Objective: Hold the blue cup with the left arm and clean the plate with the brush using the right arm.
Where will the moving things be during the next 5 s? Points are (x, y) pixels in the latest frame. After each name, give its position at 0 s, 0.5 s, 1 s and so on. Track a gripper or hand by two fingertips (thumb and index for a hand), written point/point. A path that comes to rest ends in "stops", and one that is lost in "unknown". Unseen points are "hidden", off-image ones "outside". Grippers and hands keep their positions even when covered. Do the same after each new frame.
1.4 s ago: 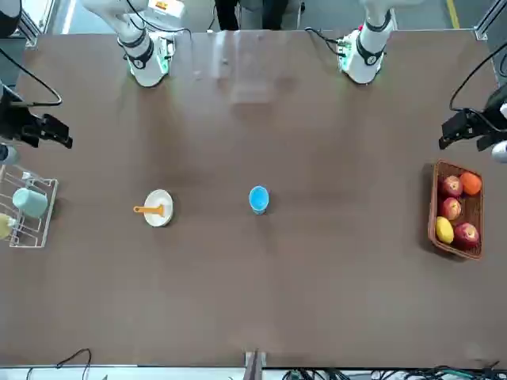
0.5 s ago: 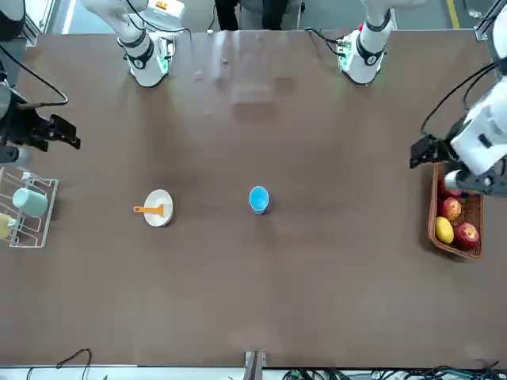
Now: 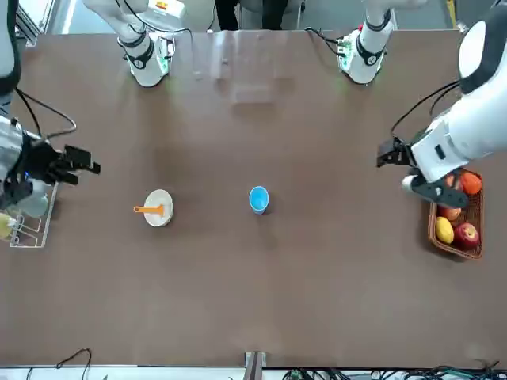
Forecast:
left gripper: (98, 173)/(100, 165) (110, 192)/(110, 185) (121, 211)/(121, 204) (133, 217)/(133, 211) (139, 210)/(139, 204) stops
right gripper: (378, 158)/(377, 167) (358, 168)/(359, 188) (338, 178)/(341, 208) (322, 188)/(324, 224) (306, 189)/(305, 223) (292, 184)/(291, 215) (284, 180)/(282, 210) (278, 178)/(275, 207) (273, 182)/(270, 211) (267, 185)/(266, 215) (265, 188)/(262, 217)

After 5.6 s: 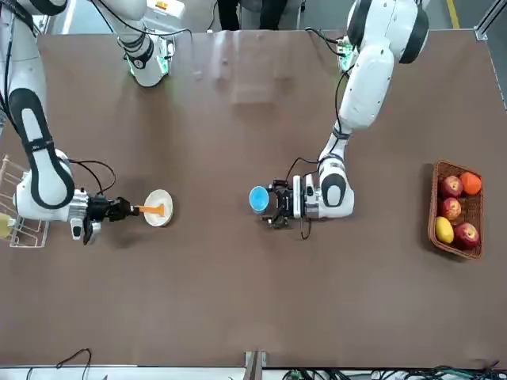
orange-handled brush: (151, 210) (152, 208) (153, 209) (171, 203) (200, 192) (224, 190) (248, 188) (257, 192) (259, 194) stops
left gripper: (139, 212)/(139, 207) (140, 212)/(140, 207) (142, 212)/(142, 208) (162, 205)/(163, 200) (195, 191)/(196, 187) (221, 188)/(223, 185) (246, 184)/(249, 182) (256, 188)/(259, 186) (257, 189)/(260, 188) stops
human hand: outside outside (250, 17)/(251, 24) (249, 19)/(250, 26) (246, 22)/(248, 28) (246, 22)/(248, 28) (246, 22)/(248, 28) (246, 22)/(248, 28) (247, 14)/(250, 19) (246, 10)/(250, 14) (244, 7)/(247, 12)

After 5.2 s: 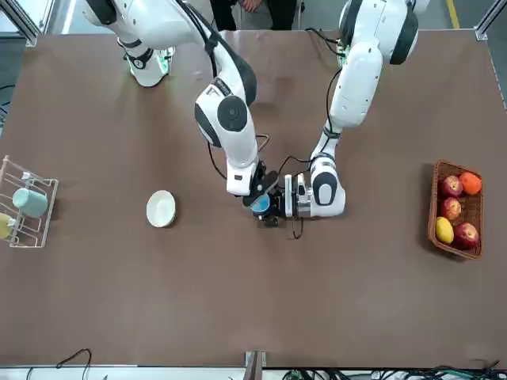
orange-handled brush: (260, 198) (259, 199) (259, 201) (259, 200) (260, 199) (259, 202) (258, 201) (259, 201) (257, 199) (238, 202) (219, 205)
left gripper: (258, 194)/(261, 192) (258, 196)/(261, 194) (257, 197)/(261, 196) (257, 196)/(261, 195) (258, 195)/(261, 193) (257, 198)/(261, 196) (257, 198)/(260, 196) (258, 198)/(261, 196) (254, 197)/(257, 195) (234, 201)/(236, 198) (214, 204)/(215, 200)

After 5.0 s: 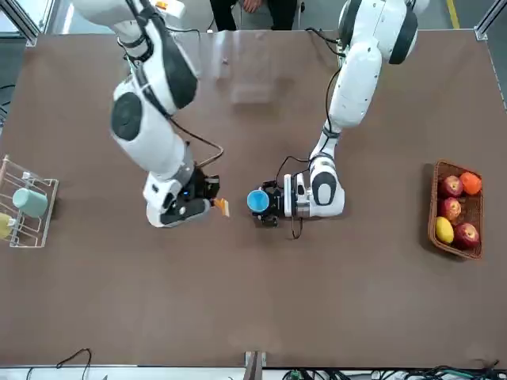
orange-handled brush: (219, 205) (175, 212) (148, 212) (141, 207) (138, 204) (143, 204) (148, 205) (152, 207) (154, 208) stops
left gripper: (214, 204)/(215, 200) (167, 214)/(167, 210) (136, 215)/(136, 211) (128, 209)/(128, 205) (125, 206)/(125, 202) (131, 208)/(131, 203) (136, 208)/(136, 204) (140, 209)/(140, 204) (144, 209)/(144, 204) (139, 211)/(139, 203) (135, 210)/(135, 202)
right gripper: (256, 192)/(253, 215) (257, 192)/(254, 217) (258, 193)/(255, 219) (259, 193)/(257, 220) (259, 193)/(258, 220) (260, 190)/(258, 217) (261, 187)/(259, 216) (262, 187)/(261, 216) (265, 188)/(263, 218) (266, 188)/(265, 218) (270, 189)/(270, 218)

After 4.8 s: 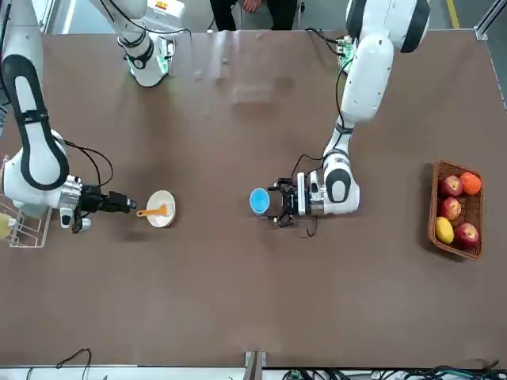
left gripper: (135, 210)/(136, 202) (133, 210)/(134, 202) (104, 213)/(105, 206) (101, 218)/(102, 211) (93, 209)/(94, 201) (85, 151)/(86, 142) (84, 145)/(86, 136) (82, 147)/(84, 138) (80, 149)/(82, 141) stops
right gripper: (268, 188)/(267, 218) (273, 190)/(276, 219) (300, 192)/(303, 223) (332, 184)/(335, 217) (360, 184)/(372, 216) (368, 179)/(387, 206) (391, 173)/(400, 174) (404, 171)/(410, 175) (418, 169)/(421, 177) (432, 166)/(433, 175) (440, 164)/(442, 172)

